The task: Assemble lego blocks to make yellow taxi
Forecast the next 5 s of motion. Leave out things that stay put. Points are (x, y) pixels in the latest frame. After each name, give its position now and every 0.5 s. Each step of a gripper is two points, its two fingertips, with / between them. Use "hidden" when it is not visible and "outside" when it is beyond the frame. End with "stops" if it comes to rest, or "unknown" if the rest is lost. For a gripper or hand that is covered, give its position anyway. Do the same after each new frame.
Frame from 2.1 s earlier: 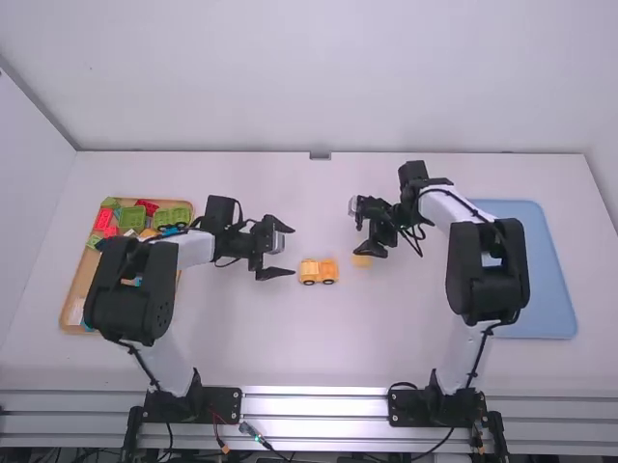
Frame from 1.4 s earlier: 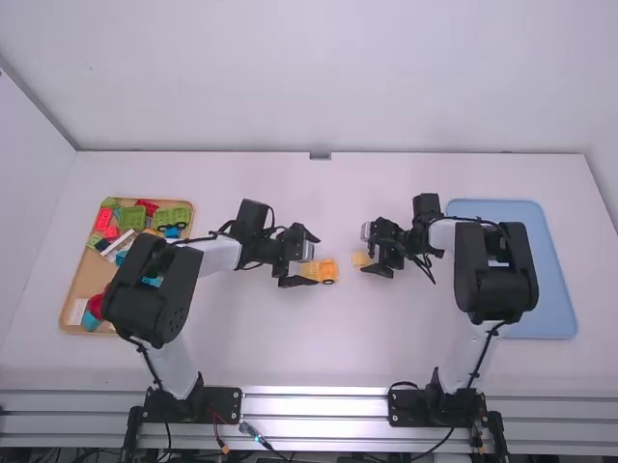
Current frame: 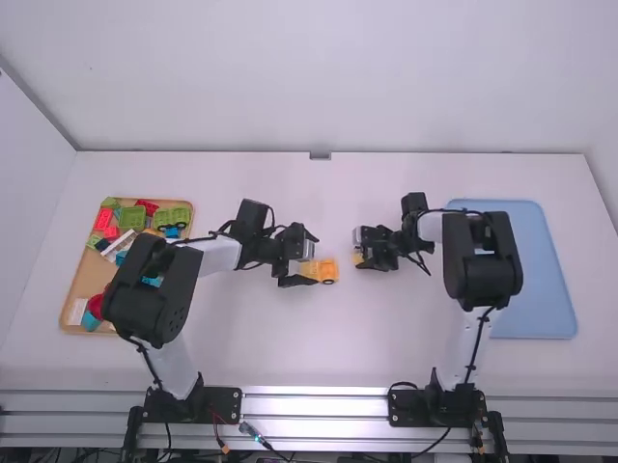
small yellow lego brick: (361, 259) (361, 257) (361, 256) (359, 257) (357, 257) (351, 259) (344, 260) (343, 260) (337, 263) (325, 265) (326, 268)
robot's left gripper: (318, 242)/(316, 279) (318, 242)/(316, 279) (318, 242)/(316, 279) (317, 242)/(316, 280) (314, 250)/(314, 288) (311, 259)/(313, 293) (314, 256)/(316, 292) (315, 262)/(316, 287) stops
robot's right gripper: (358, 266)/(357, 248) (361, 266)/(361, 248) (362, 264)/(362, 248) (359, 260)/(359, 253) (358, 265)/(358, 257) (347, 265)/(346, 256) (343, 266)/(342, 257) (342, 266)/(341, 257) (339, 269)/(338, 260) (327, 270)/(326, 262) (327, 272)/(326, 263)

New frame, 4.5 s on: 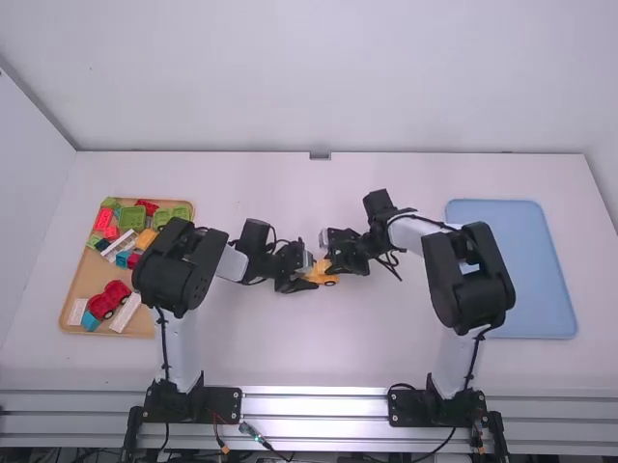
robot's right gripper: (327, 270)/(326, 262) (327, 272)/(326, 263) (330, 274)/(329, 265) (327, 275)/(326, 266) (330, 273)/(329, 264) (329, 274)/(328, 265) (328, 277)/(328, 268) (327, 286)/(326, 255) (332, 260)/(332, 260) (326, 266)/(326, 266) (325, 274)/(325, 274)

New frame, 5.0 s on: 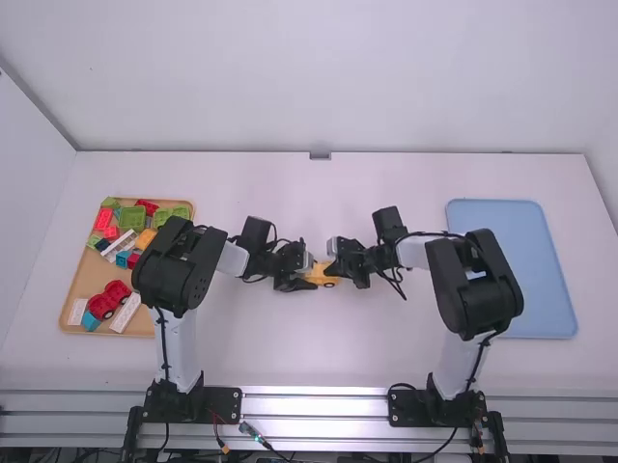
robot's left gripper: (317, 265)/(316, 285) (316, 263)/(316, 283) (316, 264)/(316, 284) (316, 264)/(316, 283) (316, 264)/(316, 283) (316, 256)/(317, 289) (309, 251)/(312, 281) (257, 217)/(272, 240) (172, 214)/(200, 231) (125, 224)/(157, 237) (137, 233)/(158, 243)
robot's right gripper: (325, 274)/(325, 274) (327, 270)/(327, 270) (325, 269)/(325, 269) (325, 267)/(325, 267) (329, 254)/(331, 244) (342, 244)/(359, 217) (360, 237)/(389, 219) (361, 236)/(390, 217) (360, 231)/(389, 212) stops

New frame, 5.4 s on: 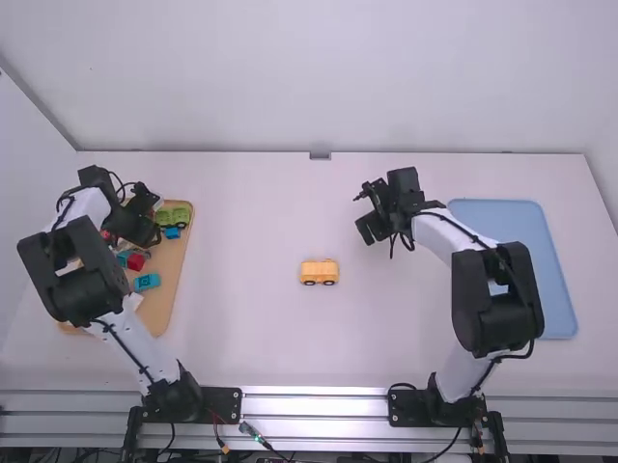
orange-yellow curved lego brick: (146, 239) (146, 239) (146, 239) hidden hidden (149, 239) (155, 235) (199, 233) (235, 242) (251, 256) (267, 269)
robot's left gripper: (138, 230)/(158, 240) (139, 234)/(155, 242) (139, 235)/(155, 243) (143, 237)/(157, 244) (145, 238)/(156, 243) (148, 238)/(156, 242) (151, 243)/(158, 246) (187, 225)/(193, 229) (254, 257)/(255, 266) (267, 269)/(267, 277) (268, 266)/(269, 274)

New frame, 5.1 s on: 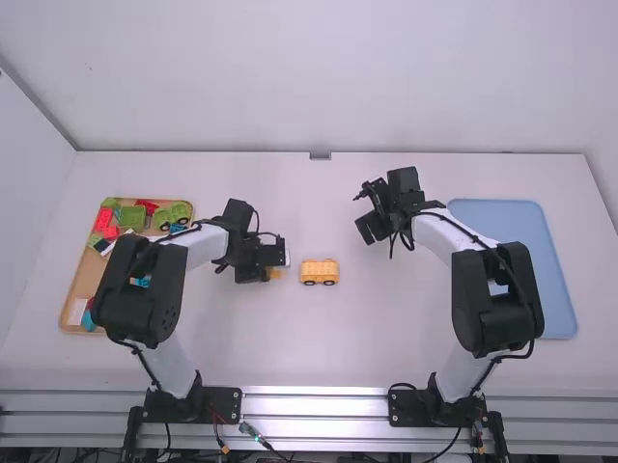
orange-yellow curved lego brick: (270, 272) (270, 272) (268, 271) (267, 271) (267, 271) (267, 271) (267, 270) (268, 266) (271, 255) (276, 253) (282, 256)
robot's left gripper: (267, 265)/(267, 279) (266, 252)/(267, 286) (269, 253)/(267, 288) (270, 248)/(270, 283) (272, 256)/(271, 280) (269, 261)/(269, 282) (267, 264)/(267, 277) (267, 263)/(267, 271) (264, 252)/(267, 259) (275, 248)/(277, 255) (279, 255)/(280, 263)
robot's right gripper: (360, 228)/(389, 209) (360, 228)/(389, 209) (356, 230)/(383, 208) (346, 252)/(356, 220) (337, 269)/(345, 234) (337, 269)/(345, 235) (337, 269)/(345, 235) (337, 271)/(346, 238) (332, 280)/(337, 244) (328, 285)/(330, 249) (325, 289)/(327, 254)

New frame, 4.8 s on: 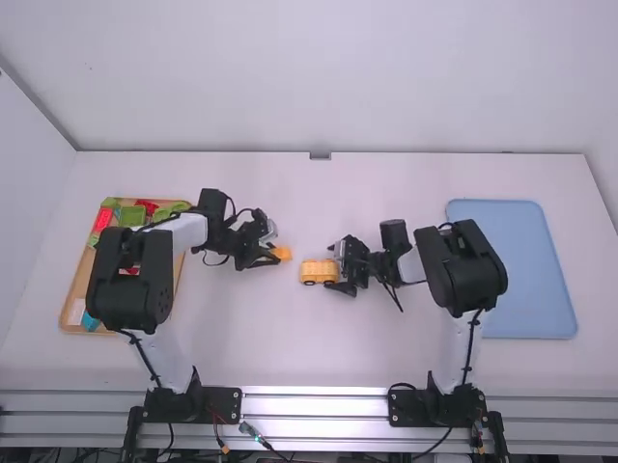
orange-yellow curved lego brick: (280, 254) (291, 258) (298, 261) (304, 262) (310, 262) (314, 263) (319, 263) stops
robot's left gripper: (276, 251)/(278, 258) (289, 255)/(289, 264) (296, 257)/(296, 266) (301, 255)/(301, 263) (311, 259)/(311, 268) (311, 261)/(312, 270) (316, 261)/(318, 269) stops
robot's right gripper: (325, 284)/(328, 249) (324, 286)/(326, 251) (324, 280)/(326, 259) stops

